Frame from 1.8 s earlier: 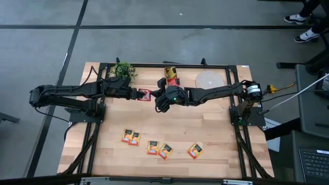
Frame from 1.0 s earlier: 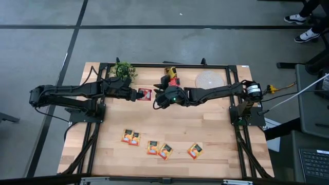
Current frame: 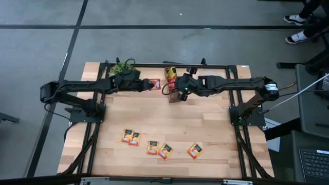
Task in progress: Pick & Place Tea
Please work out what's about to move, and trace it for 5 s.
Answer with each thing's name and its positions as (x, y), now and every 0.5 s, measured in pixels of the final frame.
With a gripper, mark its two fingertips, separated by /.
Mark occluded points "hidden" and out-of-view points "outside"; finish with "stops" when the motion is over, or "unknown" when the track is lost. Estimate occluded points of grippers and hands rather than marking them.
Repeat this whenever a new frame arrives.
red tea packet: (154, 84) (163, 76) (164, 74) (165, 73) (169, 77) (171, 79) (172, 81) stops
robot's left gripper: (154, 86)/(154, 86) (163, 77)/(163, 77) (164, 76)/(164, 76) (164, 73)/(164, 73) (169, 77)/(169, 77) (170, 82)/(170, 82) (168, 81)/(168, 81) (167, 82)/(167, 82) (169, 82)/(169, 82) (168, 82)/(170, 82) (173, 78)/(176, 78)
robot's right gripper: (178, 82)/(180, 77) (183, 84)/(184, 79) (192, 72)/(194, 67) (200, 63)/(203, 57) stops

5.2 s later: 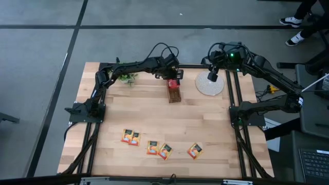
robot's left gripper: (174, 78)/(176, 78) (178, 87)/(181, 88) (172, 97)/(175, 99) (171, 119)/(173, 122) (170, 124)/(171, 128) (163, 129)/(163, 133) (134, 126)/(134, 130) (126, 124)/(126, 128) (124, 130)/(125, 134) (123, 128)/(124, 131) (128, 125)/(129, 131)
robot's right gripper: (202, 63)/(204, 58) (202, 76)/(202, 70) (200, 83)/(200, 78) (199, 87)/(199, 83) (198, 92)/(199, 88) (198, 95)/(199, 90) (197, 97)/(198, 92) (187, 114)/(187, 109) (168, 132)/(168, 127) (165, 133)/(165, 128) (165, 132)/(165, 128)

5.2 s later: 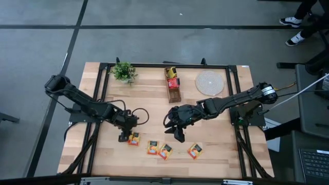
orange tea packet: (127, 136) (127, 136) hidden hidden hidden hidden hidden hidden (165, 101) (168, 101) (170, 101)
robot's left gripper: (132, 126)/(132, 134) (130, 128)/(129, 136) (131, 128)/(129, 136) (133, 129)/(131, 137) (133, 131)/(131, 137) (132, 134)/(132, 134) (136, 121)/(136, 121) (152, 100)/(152, 100) (168, 96)/(168, 96) (170, 96)/(170, 96) (171, 95)/(171, 95)
robot's right gripper: (165, 132)/(165, 128) (165, 131)/(165, 126) (165, 130)/(165, 125) (165, 130)/(166, 125) (165, 129)/(166, 125) (165, 130)/(166, 124) (166, 129)/(166, 124) (179, 119)/(180, 114) (175, 112)/(177, 108) (172, 105)/(174, 103) (172, 105)/(174, 102)

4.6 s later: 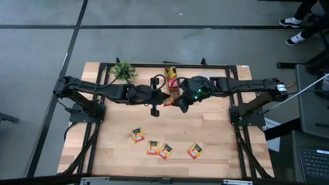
orange tea packet: (168, 101) (170, 101) (170, 101) (172, 109) (171, 112) (172, 109) (173, 106) (175, 97) (173, 90) (173, 87) (172, 88)
robot's left gripper: (170, 96)/(170, 96) (172, 96)/(172, 96) (170, 95)/(171, 96) (165, 91)/(165, 98) (166, 103)/(165, 110) (168, 107)/(167, 112) (168, 110)/(168, 110) (170, 94)/(170, 94) (172, 85)/(172, 85) (171, 91)/(171, 91) (170, 92)/(170, 92)
robot's right gripper: (172, 105)/(174, 102) (171, 105)/(173, 102) (172, 104)/(172, 104) (178, 113)/(178, 112) (177, 114)/(177, 114) (176, 113)/(176, 113) (176, 113)/(176, 112) (187, 108)/(187, 102) (196, 94)/(196, 88) stops

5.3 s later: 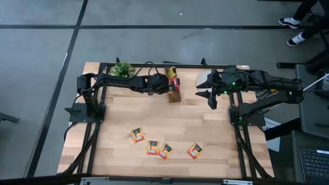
robot's left gripper: (168, 89)/(169, 89) (170, 92)/(170, 92) (170, 93)/(170, 93) (170, 93)/(171, 93) (169, 94)/(171, 93) (169, 94)/(172, 94) (160, 94)/(163, 94) (159, 105)/(161, 106) (141, 127)/(144, 133) (128, 128)/(134, 133) (127, 128)/(134, 132)
robot's right gripper: (195, 94)/(196, 88) (195, 93)/(196, 87) (196, 93)/(197, 87) (196, 93)/(197, 87) (196, 93)/(197, 87) (196, 93)/(197, 88) (196, 94)/(197, 88) (196, 94)/(197, 88) (195, 94)/(196, 88) (189, 98)/(191, 93) (187, 100)/(189, 94)

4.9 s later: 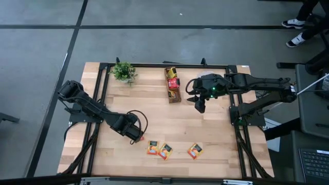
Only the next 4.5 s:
orange tea packet: (138, 135) hidden hidden (138, 136) (138, 136) (138, 137) (138, 136) (141, 129) (154, 109) (162, 92)
robot's left gripper: (128, 128)/(134, 132) (129, 130)/(135, 134) (129, 129)/(135, 133) (129, 128)/(136, 132) (128, 129)/(134, 133) (131, 132)/(135, 135) (133, 134)/(133, 134) (134, 128)/(134, 128) (148, 109)/(148, 109) (162, 91)/(162, 91)
robot's right gripper: (187, 100)/(189, 94) (187, 99)/(189, 94) (187, 100)/(189, 94) (187, 100)/(189, 94) (187, 100)/(189, 94) (186, 99)/(188, 94) (187, 99)/(188, 94) (187, 99)/(188, 94) (186, 100)/(188, 95) (179, 95)/(181, 91)

